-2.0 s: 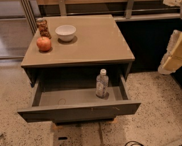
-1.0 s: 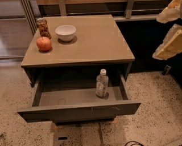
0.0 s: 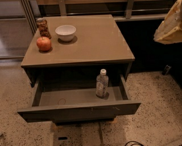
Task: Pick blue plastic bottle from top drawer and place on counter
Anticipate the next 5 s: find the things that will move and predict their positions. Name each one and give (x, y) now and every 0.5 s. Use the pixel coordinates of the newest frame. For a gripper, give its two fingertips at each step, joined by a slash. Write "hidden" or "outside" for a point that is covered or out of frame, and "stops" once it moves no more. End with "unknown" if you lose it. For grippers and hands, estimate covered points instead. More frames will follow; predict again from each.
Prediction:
robot gripper: (154, 40)/(155, 36) (152, 41)/(153, 37) (146, 44)/(147, 41) (134, 56)/(135, 53) (129, 63)/(130, 60) (127, 66)/(128, 63) (127, 68)/(128, 65) (121, 71)/(122, 69) (117, 75)/(119, 70) (113, 88)/(121, 63) (112, 91)/(120, 64)

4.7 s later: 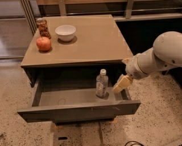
clear plastic water bottle: (102, 84) (102, 84) (102, 84) (102, 84) (102, 84) (102, 84) (101, 85) (101, 85) (100, 84) (97, 79) (92, 62)
robot gripper: (113, 91)/(123, 61) (111, 91)/(119, 66) (109, 90)/(116, 69) (106, 90)/(113, 70) (103, 89)/(110, 69) (99, 88)/(106, 69) (97, 87)/(102, 73) (96, 85)/(100, 76) (96, 83)/(100, 74) (93, 78)/(97, 69) (86, 61)/(92, 51)

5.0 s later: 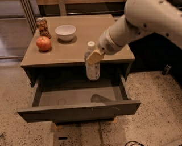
clear plastic water bottle: (92, 62) (89, 51) (90, 44) (94, 37) (96, 35) (97, 36) (98, 37) (96, 40) stops
robot gripper: (86, 61)/(92, 51) (82, 49)/(88, 39) (82, 41)/(88, 31) (88, 33)/(94, 24) (90, 31)/(96, 23) (91, 32)/(96, 24) (92, 33)/(97, 25) (90, 36)/(95, 29) (89, 36)/(95, 29) (89, 37)/(95, 29) (89, 39)/(95, 28)

